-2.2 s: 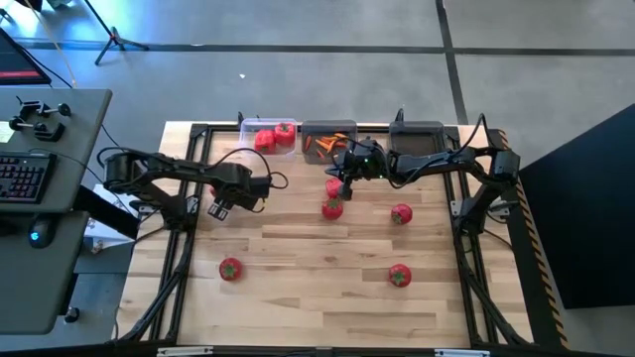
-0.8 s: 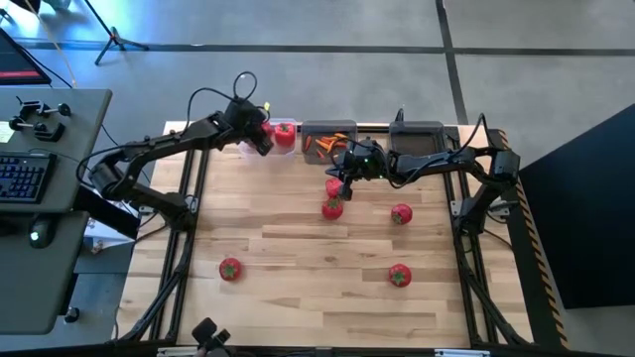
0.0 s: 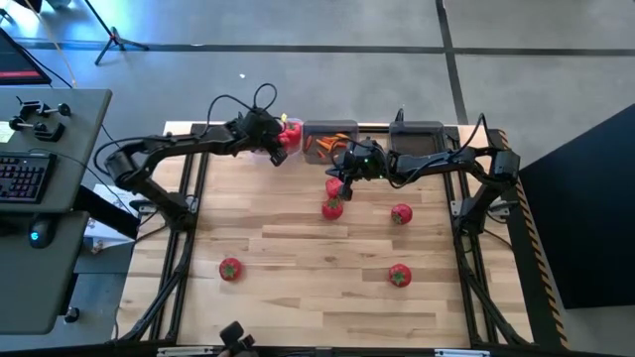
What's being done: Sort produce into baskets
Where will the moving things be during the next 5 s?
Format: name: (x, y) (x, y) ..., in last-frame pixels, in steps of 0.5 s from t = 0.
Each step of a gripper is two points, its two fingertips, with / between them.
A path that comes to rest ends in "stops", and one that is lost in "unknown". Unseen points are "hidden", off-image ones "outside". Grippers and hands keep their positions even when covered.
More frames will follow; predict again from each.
red bell pepper: (281, 142) (283, 143) (280, 143) (279, 144) (282, 145) (286, 145) (289, 146) (291, 148) (293, 148) stops
robot's left gripper: (278, 136)/(283, 142) (280, 134)/(288, 145) (274, 138)/(279, 150) (268, 145)/(269, 148) (267, 147)/(267, 147) (277, 151)/(277, 151) (279, 144)/(279, 144) (278, 146)/(278, 146) (283, 151)/(283, 151) (288, 152)/(288, 152) (274, 150)/(274, 150)

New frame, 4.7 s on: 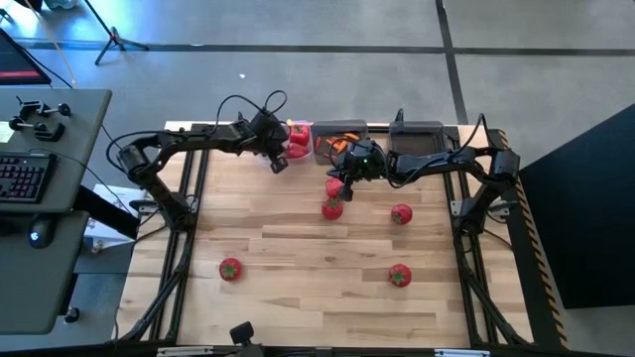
red bell pepper: (335, 187) (335, 187) (335, 187) (335, 187) (335, 187) (335, 188) (335, 190) (328, 181) hidden hidden (275, 148)
robot's left gripper: (285, 150)/(285, 150) (266, 145)/(266, 145) (265, 144)/(265, 144) (269, 140)/(269, 140) (278, 138)/(278, 138) (270, 141)/(270, 141) (269, 143)/(269, 143) (273, 152)/(273, 152) (262, 146)/(262, 146) (253, 145)/(253, 145) (252, 147)/(252, 147)
robot's right gripper: (328, 174)/(328, 174) (328, 174)/(328, 174) (328, 175)/(328, 174) (332, 185)/(337, 173) (333, 187)/(345, 176) (330, 188)/(343, 177) (328, 194)/(341, 183) (324, 188)/(331, 178) (289, 155)/(294, 143) (267, 152)/(271, 140) (269, 154)/(274, 140)

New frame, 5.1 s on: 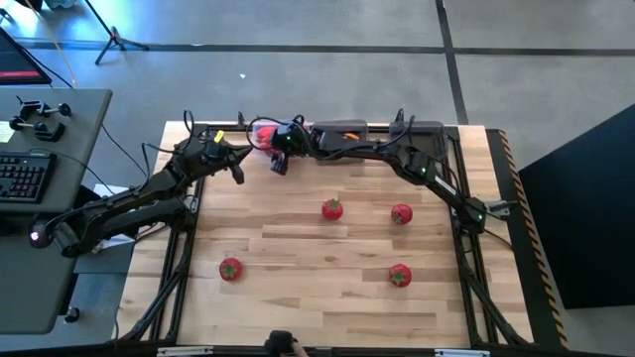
red bell pepper: (275, 148) (273, 149) (272, 150) (271, 151) (269, 152) (267, 154) stops
red bell pepper: (295, 150) (293, 151) (292, 152) (292, 153) (292, 154) (290, 155) (288, 157) (286, 158) stops
red bell pepper with green stem: (299, 135) (297, 136) hidden hidden hidden hidden hidden (288, 147) (288, 148) (287, 146) (285, 142)
clear plastic basket: (281, 142) (278, 143) (277, 144) (276, 145) (276, 146) (274, 148) stops
robot's left gripper: (252, 147)/(252, 147) (252, 147)/(252, 147) (252, 148)/(252, 148) (252, 148)/(252, 148) (252, 149)/(252, 149) (252, 152)/(252, 152) (254, 157)/(254, 157) (264, 176)/(264, 176) (266, 178)/(266, 178) (271, 175)/(271, 175) (270, 167)/(270, 167)
robot's right gripper: (268, 156)/(274, 140) (268, 158)/(275, 140) (270, 144)/(275, 131) (271, 147)/(272, 145) (272, 144)/(272, 144) (271, 148)/(271, 148) (282, 146)/(282, 146) (279, 138)/(279, 138) (271, 131)/(271, 131) (276, 134)/(276, 134) (297, 137)/(297, 137)

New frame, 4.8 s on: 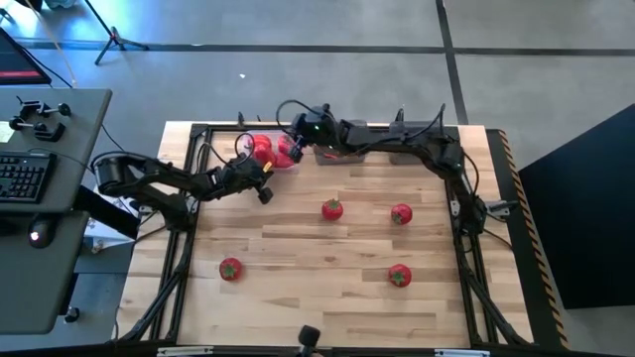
red bell pepper: (265, 157) (261, 148) stops
red tomato: (332, 209) (332, 209) (332, 209) (332, 209) (332, 209) (332, 209) (332, 209) (332, 208) (342, 192) (384, 146) (396, 140)
robot's left gripper: (273, 173)/(273, 173) (267, 161)/(267, 161) (275, 171)/(275, 171) (270, 163)/(270, 163) (275, 168)/(275, 168) (282, 178)/(282, 178) (285, 185)/(285, 185) stops
robot's right gripper: (286, 132)/(286, 132) (312, 137)/(312, 137) (320, 139)/(320, 139) (322, 141)/(322, 141) (333, 159)/(333, 159) (333, 213)/(334, 204) (330, 215)/(334, 194) (330, 219)/(332, 200) (331, 204)/(335, 193) (384, 146)/(394, 137) (397, 138)/(407, 131)

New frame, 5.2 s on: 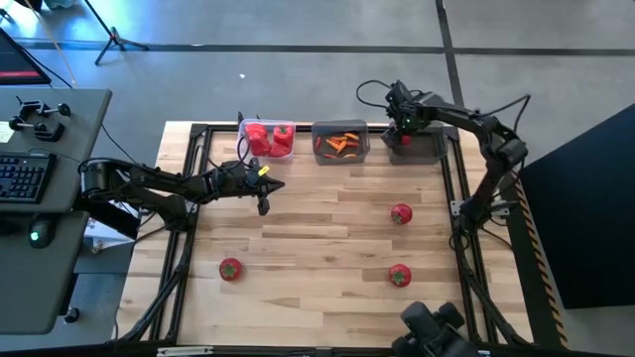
red tomato: (401, 214) (401, 214) (401, 214) (401, 214) (401, 214) (401, 201) (401, 179) (402, 157) hidden hidden (425, 137)
robot's right gripper: (395, 139)/(405, 132) (393, 140)/(404, 132) (390, 142)/(404, 131) (393, 137)/(405, 129) (396, 197)/(400, 192) (395, 217)/(407, 203) (397, 220)/(407, 207) (393, 190)/(400, 183) (421, 138)/(431, 134) stops

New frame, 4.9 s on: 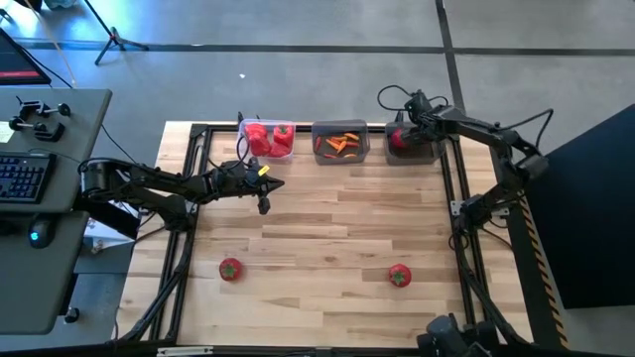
red tomato: (400, 276) (400, 276) (400, 276) (400, 276) (400, 276) hidden hidden hidden hidden hidden (409, 146)
robot's right gripper: (419, 138)/(429, 135) (416, 139)/(432, 133) (405, 138)/(415, 131) (381, 185)/(382, 184) (389, 251)/(399, 236) (396, 281)/(403, 260) (396, 288)/(398, 265) (397, 285)/(399, 266) (395, 237)/(401, 222) (411, 155)/(424, 146) (398, 146)/(410, 140)

